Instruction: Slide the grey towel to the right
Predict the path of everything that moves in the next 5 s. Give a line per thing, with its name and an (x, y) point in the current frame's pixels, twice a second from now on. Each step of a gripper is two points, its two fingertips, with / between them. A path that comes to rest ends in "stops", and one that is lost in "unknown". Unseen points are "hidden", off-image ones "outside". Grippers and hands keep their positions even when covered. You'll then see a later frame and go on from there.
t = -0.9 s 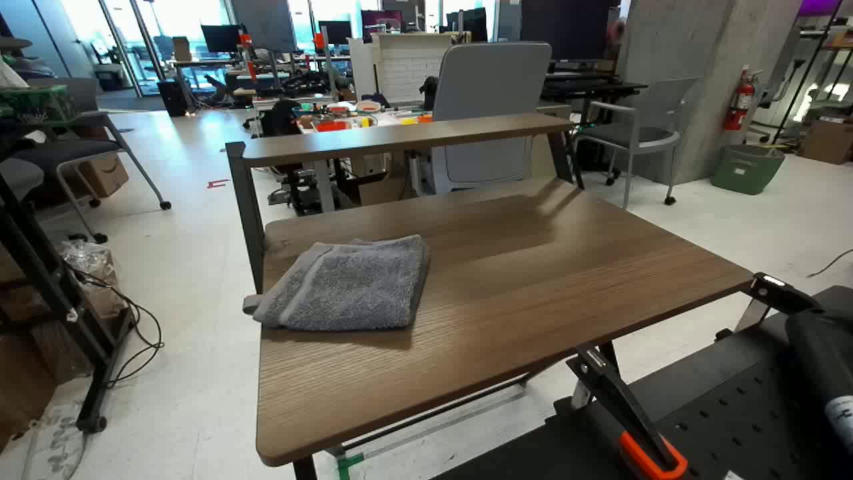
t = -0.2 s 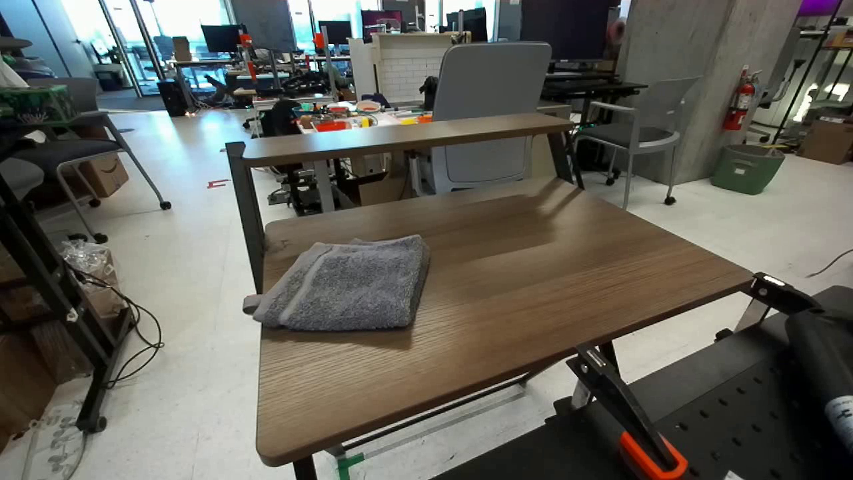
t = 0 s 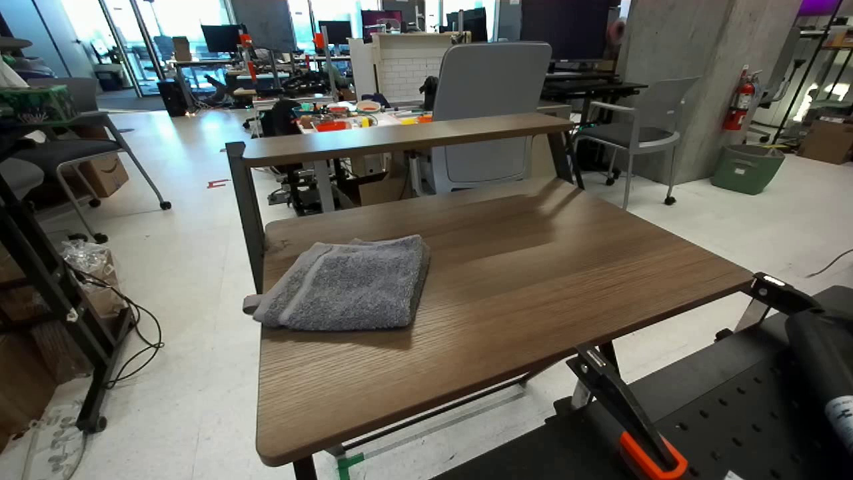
grey towel: (349, 284) (349, 284) (349, 284) (349, 284) (349, 284) (352, 283) (373, 279) (441, 265) (513, 253) (540, 250) (542, 249)
gripper: outside (550, 34)/(448, 25) (449, 150)/(360, 163) (409, 208)/(332, 225) (381, 243)/(309, 262) (369, 269)/(303, 290) (386, 274)/(322, 292) (445, 259)/(388, 270) (529, 250)/(473, 252) (593, 235)/(535, 229) (583, 221)/(525, 214)

